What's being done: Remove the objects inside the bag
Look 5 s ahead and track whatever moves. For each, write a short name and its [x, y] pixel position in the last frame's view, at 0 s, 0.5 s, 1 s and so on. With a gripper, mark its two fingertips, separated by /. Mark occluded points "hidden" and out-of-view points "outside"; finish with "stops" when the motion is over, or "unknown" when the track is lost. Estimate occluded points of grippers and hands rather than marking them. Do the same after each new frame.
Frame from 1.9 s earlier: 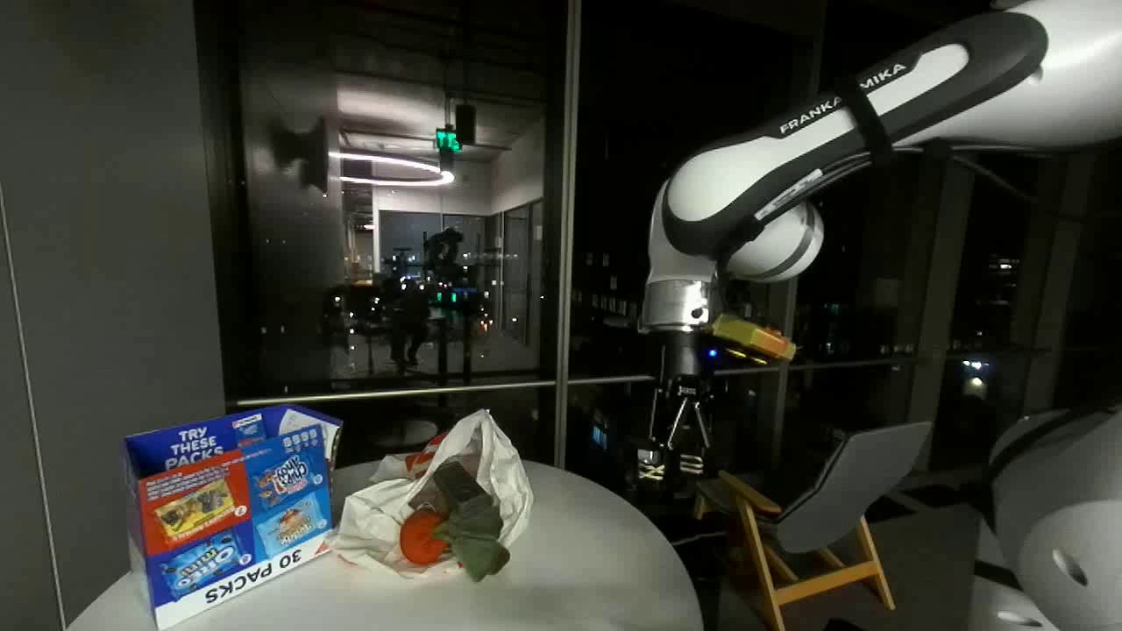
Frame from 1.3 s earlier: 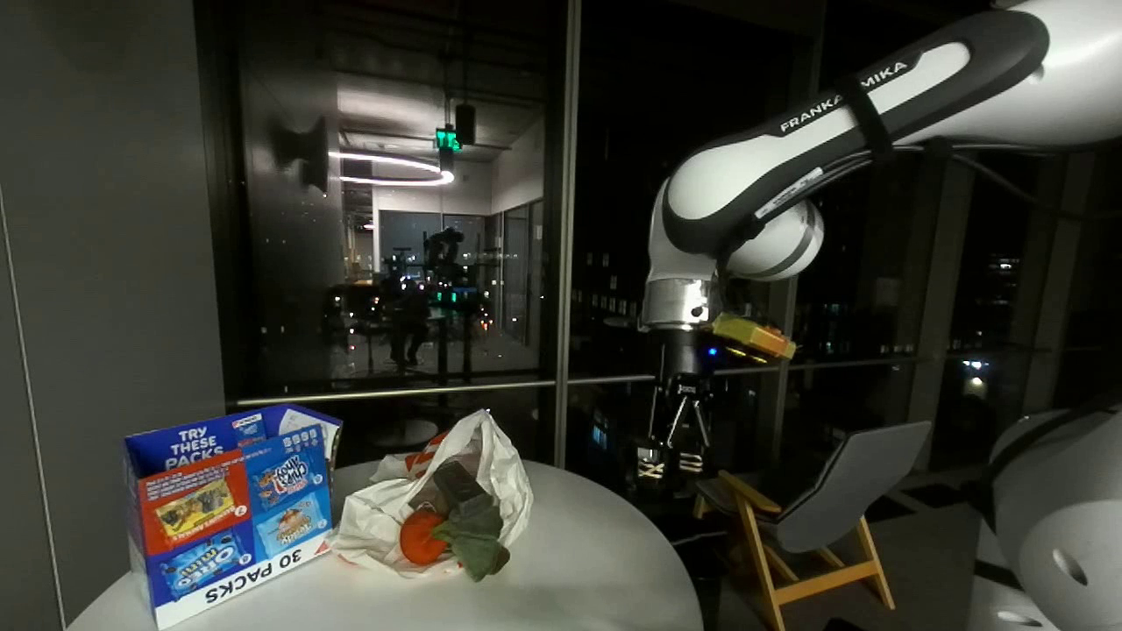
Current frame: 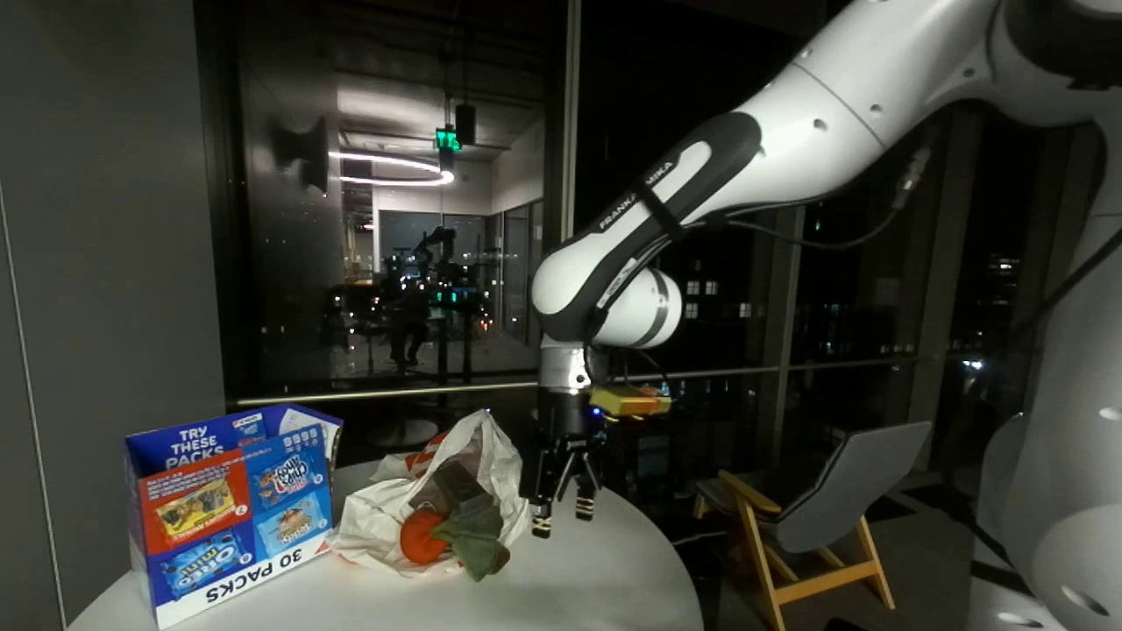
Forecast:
dark rectangular block: [461, 487] [461, 487] [461, 487] [461, 487] [464, 475] [466, 463] [492, 466] [428, 549] [395, 589] [375, 615] hidden
gripper: [585, 517]/[546, 534] [519, 486]/[482, 512] [493, 471]/[456, 496] [486, 472]/[450, 496] [478, 486]/[455, 504] [488, 466]/[466, 487] [526, 466]/[507, 489] [457, 545]/[438, 573] [398, 603]/outside [396, 629]/outside [404, 571]/[381, 598]

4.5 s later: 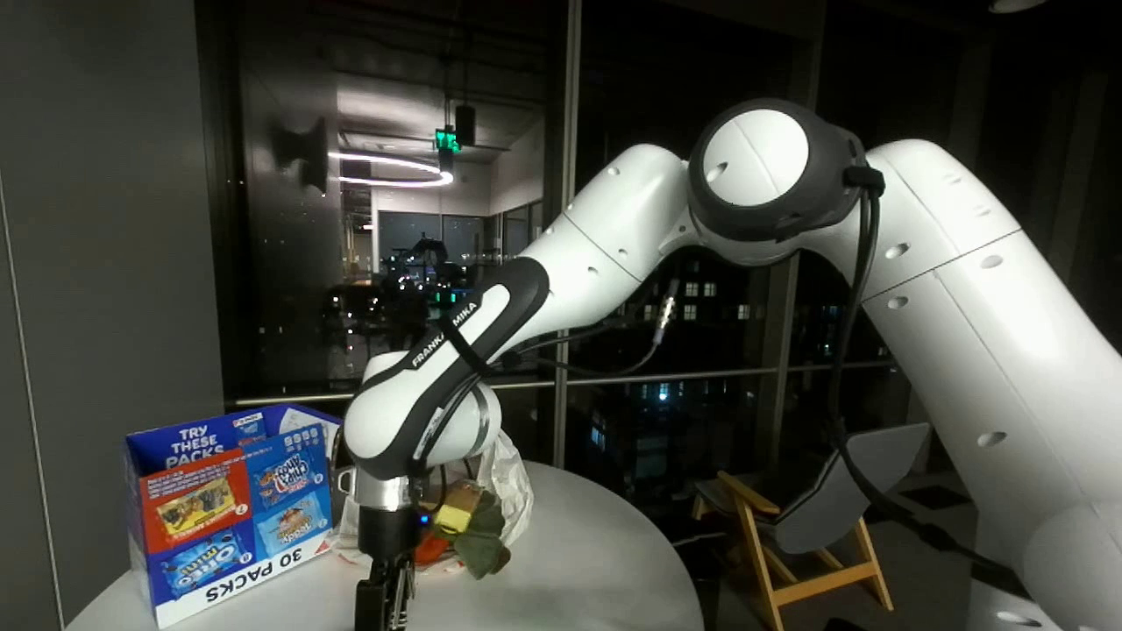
orange plush vegetable with green leaves: [452, 536] [452, 536] [452, 536] [452, 536] [453, 534] [454, 531] [448, 529] [437, 528] [389, 557] [357, 586] [349, 604]
gripper: outside [407, 563]/[384, 590] [423, 535]/[402, 563] [425, 517]/[409, 556] [439, 511]/[423, 551] [438, 522]/[427, 550] [437, 530]/[432, 540] [434, 523]/[430, 531] [375, 551]/[373, 558] [326, 622]/outside [328, 583]/[330, 603]

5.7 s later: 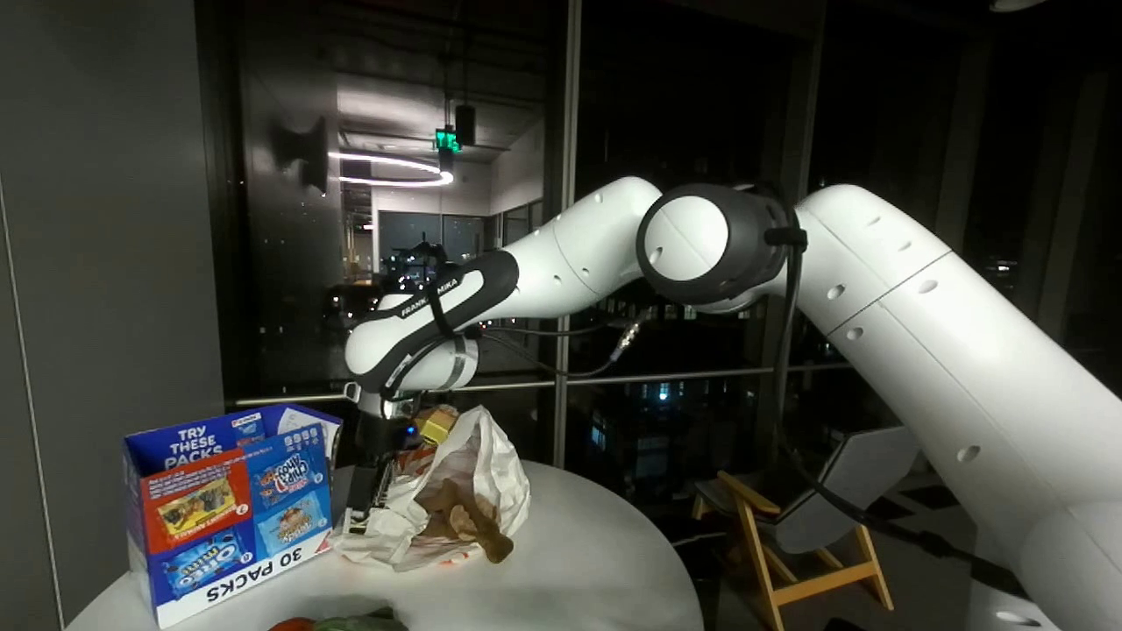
brown plush animal: [459, 519] [459, 519] [459, 519] [459, 519] [459, 519] [459, 519] [457, 515] [455, 513] [446, 522] [432, 537] [381, 579]
gripper: [378, 505]/[361, 530] [441, 475]/[413, 498] [490, 477]/[454, 500] [486, 494]/[450, 518] [488, 502]/[454, 528] [478, 513]/[458, 529] [470, 514]/[462, 519] [465, 494]/[459, 498] [469, 508]/[464, 513] [456, 522]/[454, 527] [403, 569]/[404, 573]

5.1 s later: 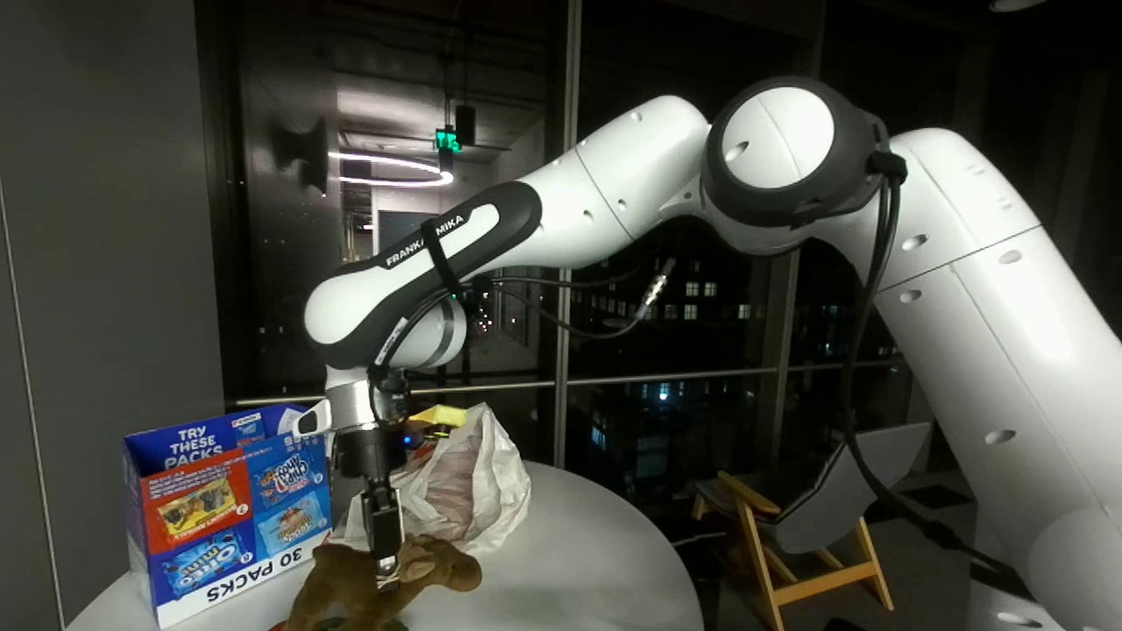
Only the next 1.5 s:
brown plush animal: [373, 585] [368, 623] [381, 629] [386, 629]
gripper: [392, 582]/[394, 585] outside [342, 571]/[334, 589] [394, 492]/[372, 512]

